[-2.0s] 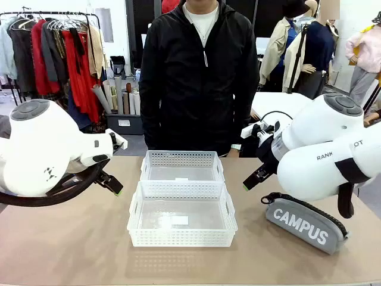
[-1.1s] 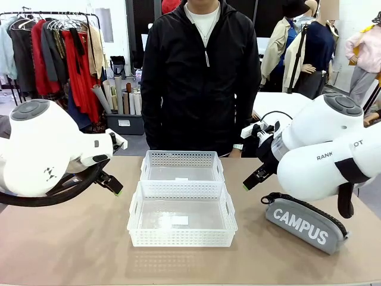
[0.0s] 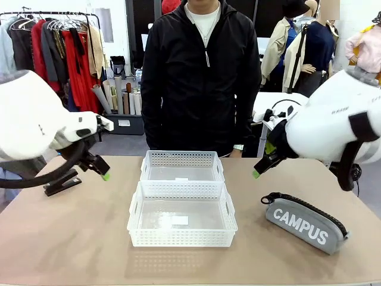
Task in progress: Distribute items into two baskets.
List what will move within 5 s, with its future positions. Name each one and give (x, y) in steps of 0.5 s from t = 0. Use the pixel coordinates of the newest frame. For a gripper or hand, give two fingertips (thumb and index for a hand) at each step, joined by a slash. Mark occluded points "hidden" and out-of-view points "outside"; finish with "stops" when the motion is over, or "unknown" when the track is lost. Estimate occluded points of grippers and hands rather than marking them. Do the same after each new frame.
hand on the right: (229, 161)/(232, 167) (229, 161)/(233, 167) (229, 160)/(233, 166) (228, 158)/(232, 165) (233, 158)/(242, 167) (244, 160)/(261, 172) (254, 161)/(280, 177) (256, 159)/(282, 174) (255, 156)/(281, 169) (254, 155)/(280, 168) (255, 157)/(280, 172)
robot's left gripper: (108, 178)/(89, 169) (86, 155)/(71, 152) (50, 129)/(38, 134) (26, 120)/(22, 127) (14, 116)/(11, 124) (15, 112)/(14, 121) stops
robot's right gripper: (273, 165)/(255, 175) (288, 149)/(273, 153) (311, 136)/(304, 132) (336, 138)/(334, 130) (353, 134)/(353, 124) (360, 133)/(362, 122) (360, 133)/(362, 123) (360, 133)/(362, 123) (360, 133)/(362, 123) (357, 134)/(359, 124) (339, 142)/(335, 137)

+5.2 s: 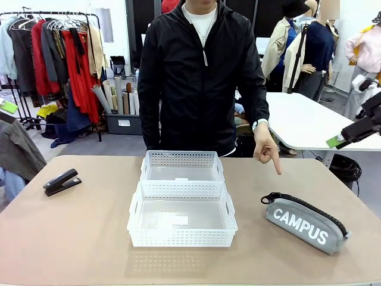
hand on the right: (255, 159)/(280, 174) (255, 159)/(279, 175) (255, 159)/(279, 175) (254, 160)/(279, 176) (253, 161)/(278, 177) (252, 161)/(277, 179) (253, 162)/(277, 180) (253, 163)/(276, 181) (253, 162)/(276, 180) (249, 159)/(270, 175) (229, 147)/(236, 155)
robot's right gripper: (335, 147)/(328, 144) (326, 158)/(316, 163) (329, 167)/(320, 179) (331, 174)/(323, 190) (322, 185)/(316, 202) (317, 197)/(312, 213) (315, 205)/(312, 223) (313, 210)/(310, 227) (312, 218)/(311, 230) (310, 224)/(310, 227) (310, 225)/(310, 226)

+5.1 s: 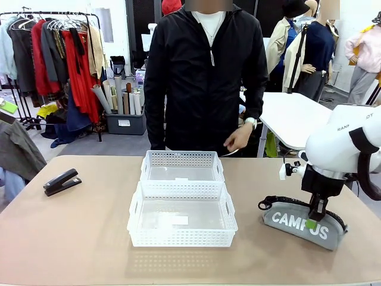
gray CAMPUS pencil case: (304, 222) (304, 212) (314, 184) (323, 151) (325, 135) stops
hand on the left: outside outside outside outside (169, 163)/(165, 168) (175, 151)/(170, 155) (193, 116)/(189, 122) (193, 122)/(184, 133) (194, 129)/(179, 144) (194, 134)/(176, 150) (193, 135)/(175, 151)
hand on the right: (224, 145)/(229, 151) (238, 158)/(242, 164) (237, 159)/(241, 165) (234, 160)/(238, 166) (232, 160)/(237, 166) (231, 160)/(235, 166) (228, 159)/(232, 165) (225, 159)/(229, 165) (223, 159)/(227, 165) stops
robot's right gripper: (310, 225)/(310, 226) (309, 219)/(309, 220) (318, 188)/(319, 189) (329, 148)/(329, 149) (329, 134)/(330, 135) stops

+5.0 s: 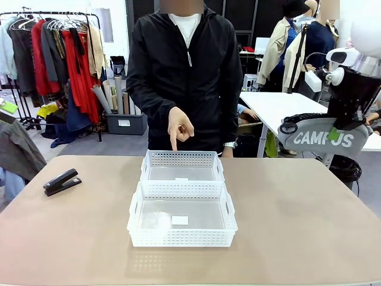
gray CAMPUS pencil case: (324, 135) (315, 137) (295, 135) (280, 138) (266, 141) (253, 146) (243, 150) (260, 153) (287, 158) (292, 162) (292, 162)
hand on the left: (193, 135)/(175, 151) (193, 135)/(176, 151) (193, 138)/(177, 155) (194, 139)/(178, 156) (195, 140)/(179, 157) (195, 140)/(180, 156) (199, 112)/(188, 113) (211, 63)/(202, 44) (209, 67)/(201, 51) (207, 69)/(199, 54) (207, 69)/(199, 55)
robot's right gripper: (329, 137)/(330, 138) (320, 139)/(321, 140) (301, 136)/(301, 137) (284, 138)/(285, 138) (272, 142)/(273, 143) (260, 146)/(261, 147) (250, 151)/(250, 152) (247, 151)/(248, 152) (299, 161)/(300, 162) (297, 163)/(298, 164) (298, 164)/(298, 165)

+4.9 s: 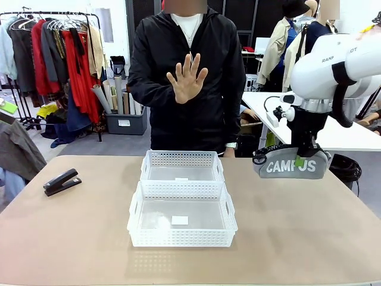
gray CAMPUS pencil case: (292, 162) (292, 162) (292, 162) (291, 162) (290, 164) (294, 171) (295, 176) (286, 177) (270, 180) (251, 182) (226, 181)
hand on the left: (206, 69)/(198, 54) (207, 84)/(197, 73) (196, 139)/(182, 149) (192, 155)/(177, 176) (193, 151)/(178, 170) (193, 151)/(179, 170) (194, 152)/(179, 172) (196, 153)/(180, 173) (195, 154)/(179, 173) (191, 153)/(177, 172) (188, 153)/(173, 172)
robot's right gripper: (298, 164)/(298, 165) (298, 164)/(298, 165) (298, 164)/(298, 165) (298, 164)/(298, 165) (296, 165)/(297, 166) (300, 177)/(301, 178) (302, 176)/(303, 177) (293, 180)/(294, 181) (280, 183)/(280, 184) (261, 184)/(262, 186) (234, 183)/(234, 184)

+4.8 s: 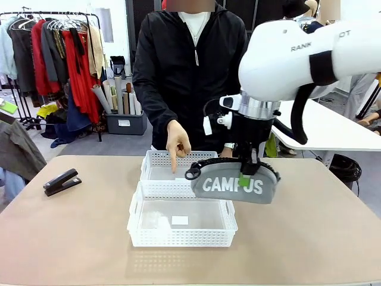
gray CAMPUS pencil case: (233, 181) (215, 181) (195, 189) (187, 198) (184, 205) (183, 208) (181, 212) (181, 214) stops
hand on the left: (188, 153)/(174, 173) (187, 154)/(171, 170) (186, 154)/(171, 172) (179, 151)/(166, 166) (171, 145)/(160, 155) outside outside outside outside outside outside
robot's right gripper: (244, 184)/(244, 186) (224, 184)/(224, 186) (205, 192)/(205, 193) (197, 200)/(197, 202) (193, 206)/(193, 208) (190, 211)/(190, 212) (190, 214)/(190, 216) (190, 214)/(190, 216) (191, 212)/(191, 217) (192, 198)/(191, 213) (202, 188)/(199, 209)

